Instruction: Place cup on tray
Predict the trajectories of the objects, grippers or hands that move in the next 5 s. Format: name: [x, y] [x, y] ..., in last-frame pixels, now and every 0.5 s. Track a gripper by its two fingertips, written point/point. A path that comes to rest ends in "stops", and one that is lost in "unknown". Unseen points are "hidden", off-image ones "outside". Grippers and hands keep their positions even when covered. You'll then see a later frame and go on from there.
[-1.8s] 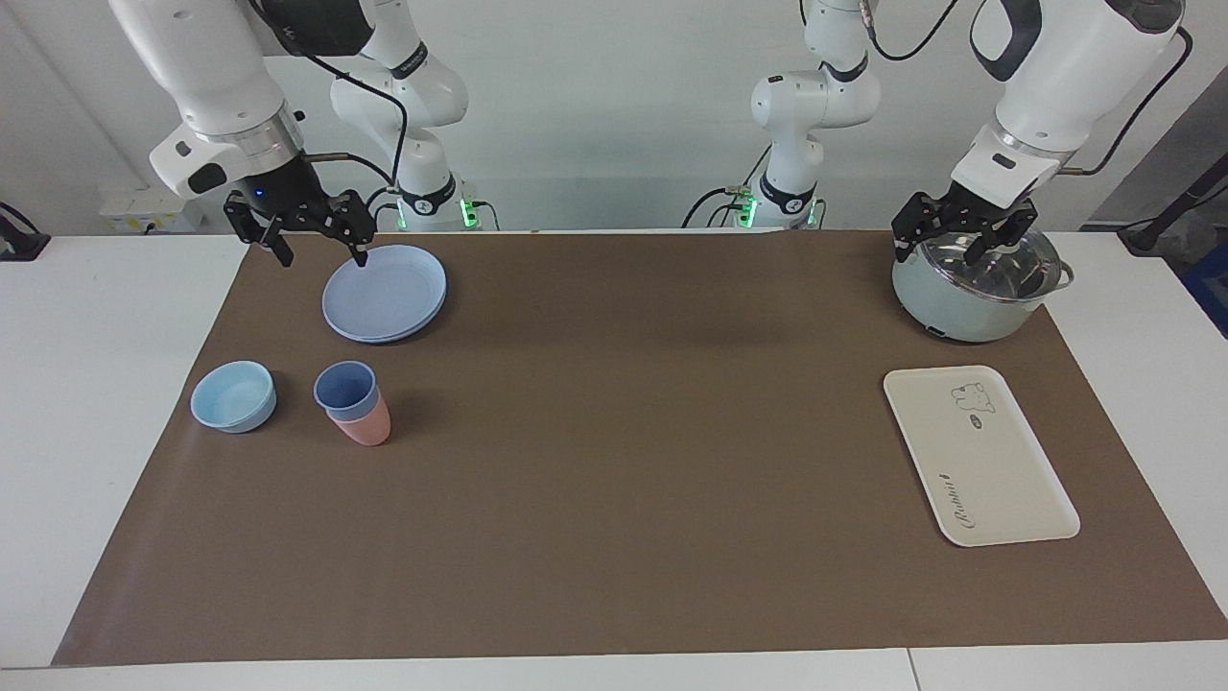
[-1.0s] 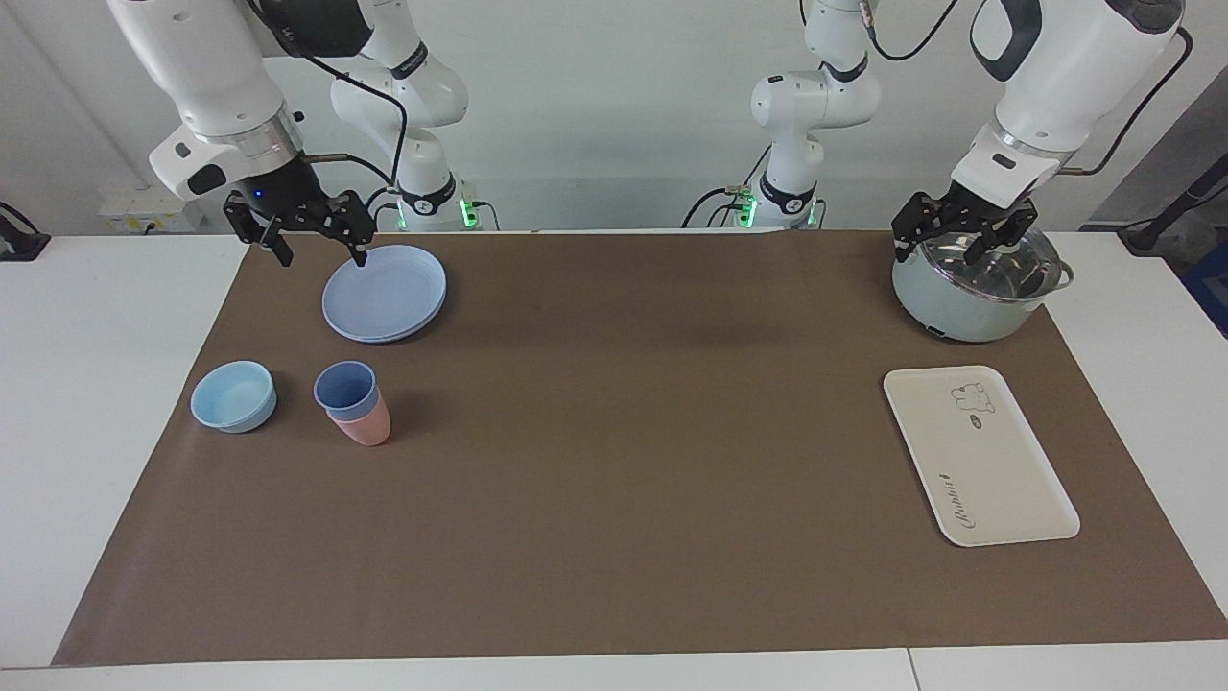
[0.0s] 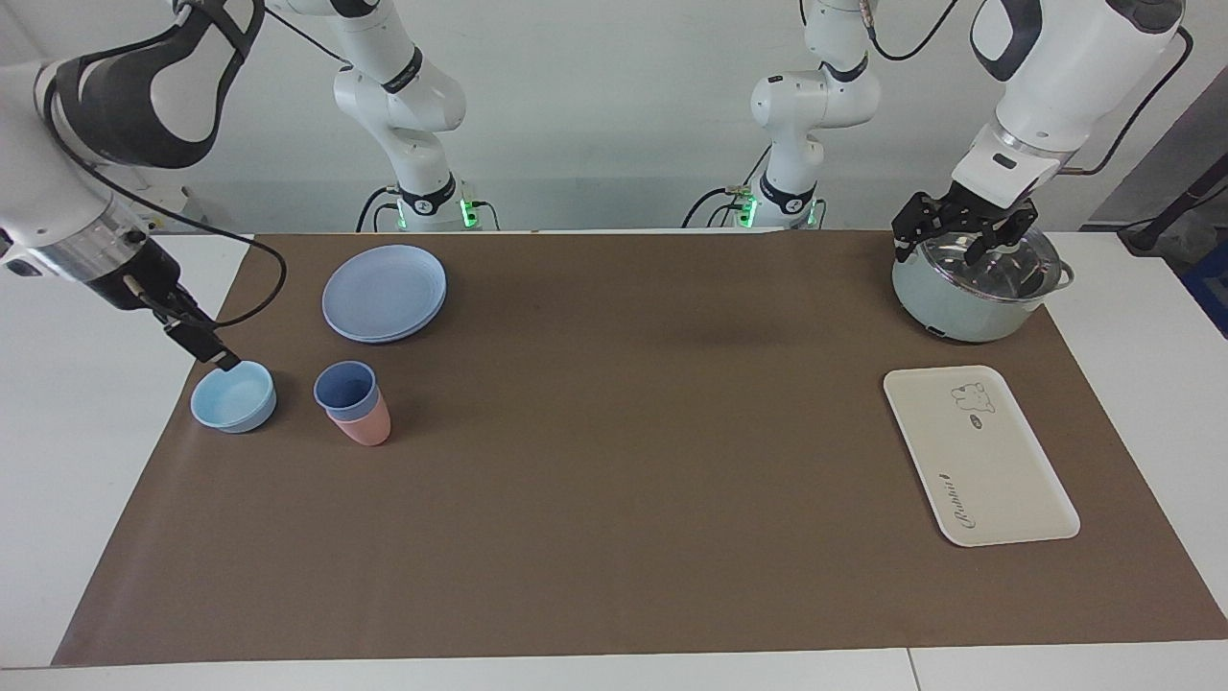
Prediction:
blue cup: [353, 399] [353, 399] [353, 399] [353, 399] [354, 398] [369, 396] [419, 381] [493, 342] [573, 312] [616, 300] [623, 299]
pink cup: [359, 411] [359, 411] [359, 411] [359, 411] [360, 411] [374, 410] [421, 397] [491, 363] [565, 333] [605, 320] [610, 319]
robot's left gripper: [906, 253]/[971, 256] [906, 253]/[971, 256] [907, 253]/[971, 256] [906, 253]/[971, 256] [907, 253]/[971, 256] [907, 253]/[972, 256] [907, 253]/[972, 256] [901, 253]/[966, 256] [791, 274]/[847, 267] [674, 281]/[719, 276] [649, 291]/[671, 289]
robot's right gripper: [212, 333]/[233, 365] [248, 379]/[253, 419] [291, 406]/[290, 449] [335, 411]/[332, 454] [359, 400]/[355, 443] [385, 404]/[379, 444] [429, 403]/[426, 438] [502, 359]/[506, 395] [575, 334]/[575, 374] [619, 322]/[619, 360] [618, 325]/[617, 364]

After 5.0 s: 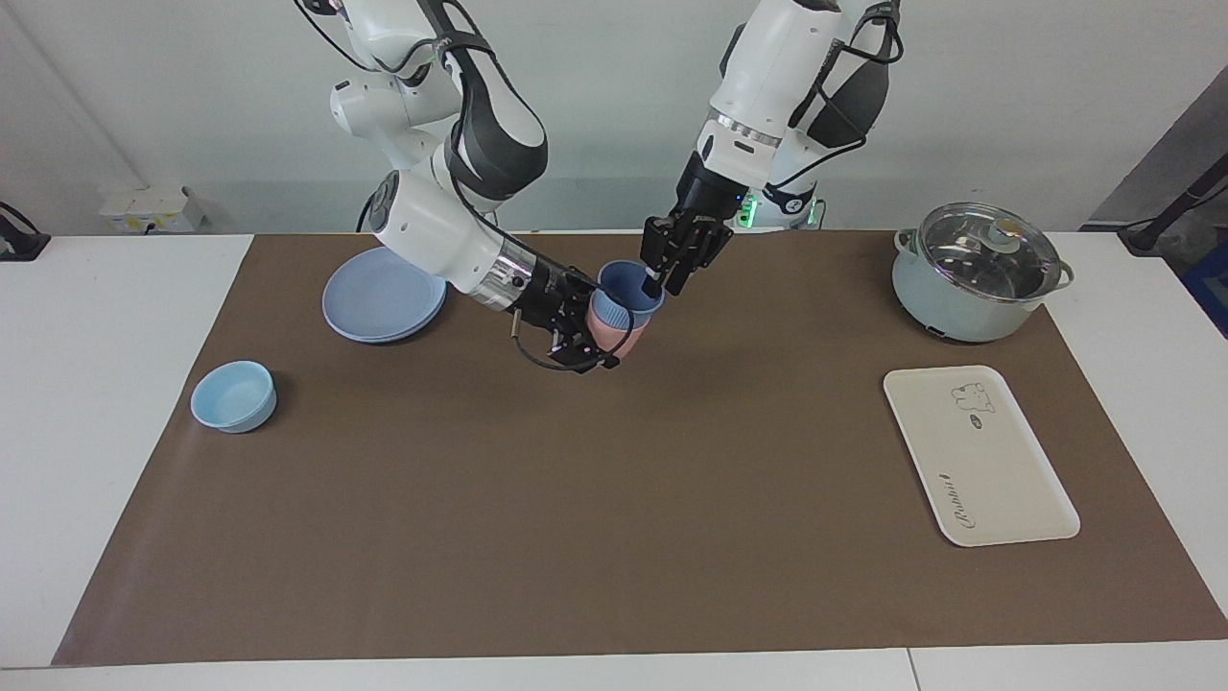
blue cup: [622, 299] [651, 292] [681, 284] [805, 315] [942, 371] [996, 407] [986, 415] stops
pink cup: [610, 319] [607, 324] [604, 330] [521, 360] [436, 383] [397, 391] [383, 394] [378, 398] [379, 401] [387, 401] [392, 400]
robot's left gripper: [649, 290]/[673, 288] [655, 300]/[658, 300] [706, 276]/[708, 275] [838, 309]/[840, 308] [998, 367]/[1001, 366] [1035, 408]/[1038, 408] [1013, 413]/[1031, 411] [991, 360]/[1053, 364] [896, 319]/[957, 325] [847, 293]/[908, 296] [886, 256]/[954, 259]
robot's right gripper: [618, 325]/[617, 363] [615, 330]/[612, 369] [611, 333]/[606, 372] [540, 363]/[525, 405] [444, 386]/[428, 428] [415, 392]/[402, 430] [406, 392]/[394, 428] [406, 399]/[394, 435] [403, 399]/[390, 435] [416, 398]/[403, 434] [418, 394]/[404, 434]

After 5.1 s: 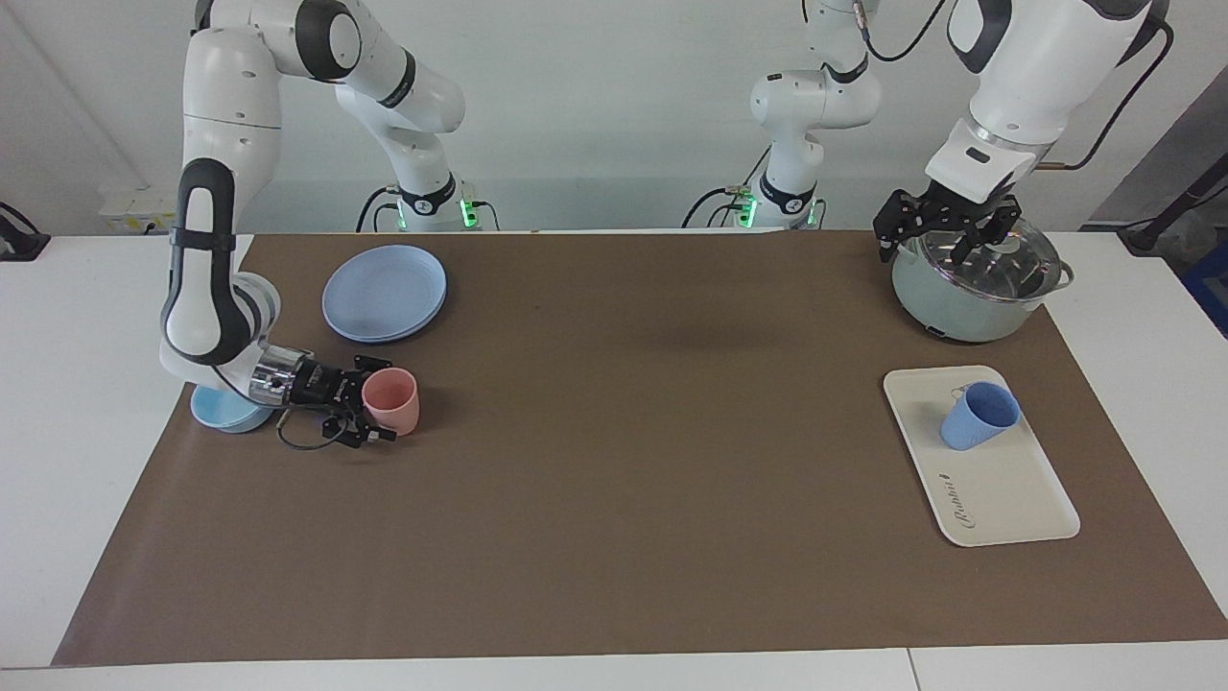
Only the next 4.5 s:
robot's right gripper: [416, 392]/[399, 436] [388, 396]/[370, 438] [326, 400]/[321, 433] [304, 359]/[338, 380] [320, 319]/[377, 329] [296, 270]/[364, 279] stops

